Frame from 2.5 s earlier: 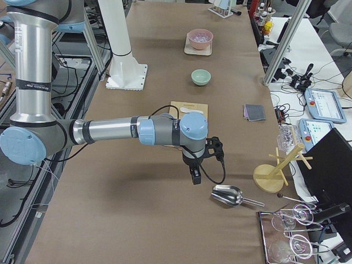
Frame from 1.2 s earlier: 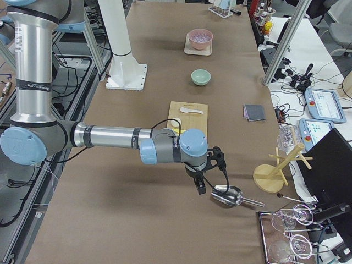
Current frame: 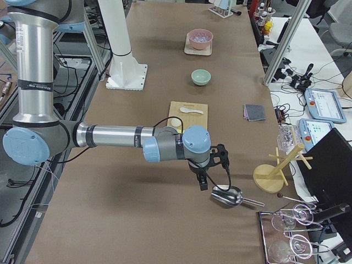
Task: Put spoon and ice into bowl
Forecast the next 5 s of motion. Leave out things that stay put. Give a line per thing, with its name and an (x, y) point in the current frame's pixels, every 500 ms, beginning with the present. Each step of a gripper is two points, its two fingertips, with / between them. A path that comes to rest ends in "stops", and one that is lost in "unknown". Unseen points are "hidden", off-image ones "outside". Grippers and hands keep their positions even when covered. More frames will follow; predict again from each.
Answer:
robot's left gripper: outside outside outside outside (197, 0)/(198, 4) (199, 12)/(200, 16) (201, 18)/(201, 23) stops
robot's right gripper: (198, 166)/(203, 185) (197, 165)/(202, 185) (196, 162)/(201, 182) (197, 154)/(201, 173) (198, 138)/(200, 155) (199, 122)/(199, 137) (198, 110)/(198, 123) (194, 107)/(195, 118) (195, 107)/(195, 116) (195, 109)/(195, 117) (194, 111)/(194, 116)

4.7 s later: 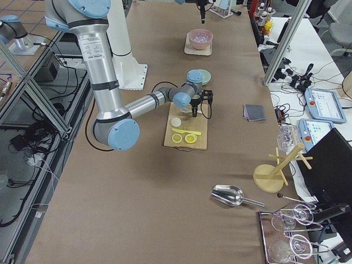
white spoon: (191, 111) (192, 106) (193, 102) (195, 97) (199, 90) (202, 83) (204, 80) (203, 80) hidden hidden hidden
robot's left gripper: (202, 19)/(203, 24) (202, 19)/(203, 24) (202, 19)/(203, 24) (202, 19)/(202, 24) (202, 19)/(202, 24) (201, 21)/(201, 26) (197, 27)/(197, 32) (195, 32)/(195, 36) (196, 34)/(195, 38) stops
robot's right gripper: (194, 110)/(195, 117) (195, 110)/(195, 114) (197, 106)/(197, 108) (201, 92)/(201, 94) (207, 77)/(206, 79) (208, 74)/(206, 77) (210, 69)/(205, 79) (208, 78)/(204, 90) (207, 82)/(204, 94) (208, 88)/(205, 101) (208, 99)/(206, 112)

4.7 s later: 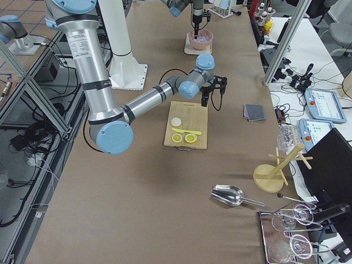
clear ice cube: (196, 39) (196, 39) (196, 39) (196, 39) (196, 39) (198, 38) (200, 37) (202, 43) (203, 53) (204, 62) (202, 68)
robot's left gripper: (196, 35)/(195, 39) (196, 36)/(195, 39) (195, 37)/(195, 40) (195, 37)/(195, 40) (195, 38)/(195, 40) (196, 34)/(196, 36) (200, 37)/(200, 38) (202, 57)/(202, 59) (203, 69)/(203, 71) (205, 49)/(204, 55) (210, 18)/(206, 24)
robot's right gripper: (208, 93)/(205, 106) (208, 100)/(206, 114) (208, 101)/(206, 115) (208, 101)/(206, 115) (208, 101)/(206, 115) (209, 101)/(207, 116) (206, 113)/(205, 129) (201, 127)/(201, 144) (199, 131)/(199, 149) (199, 132)/(199, 149) (198, 138)/(199, 155)

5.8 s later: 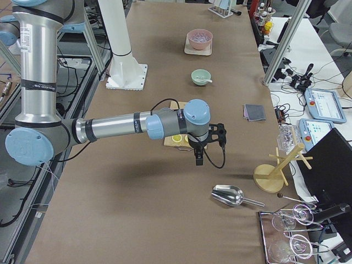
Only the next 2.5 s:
robot's left gripper: outside/(195, 1) outside outside outside stops
robot's right gripper: (198, 144)/(199, 162) (197, 147)/(199, 165) (195, 151)/(197, 169) (193, 152)/(195, 171) stops

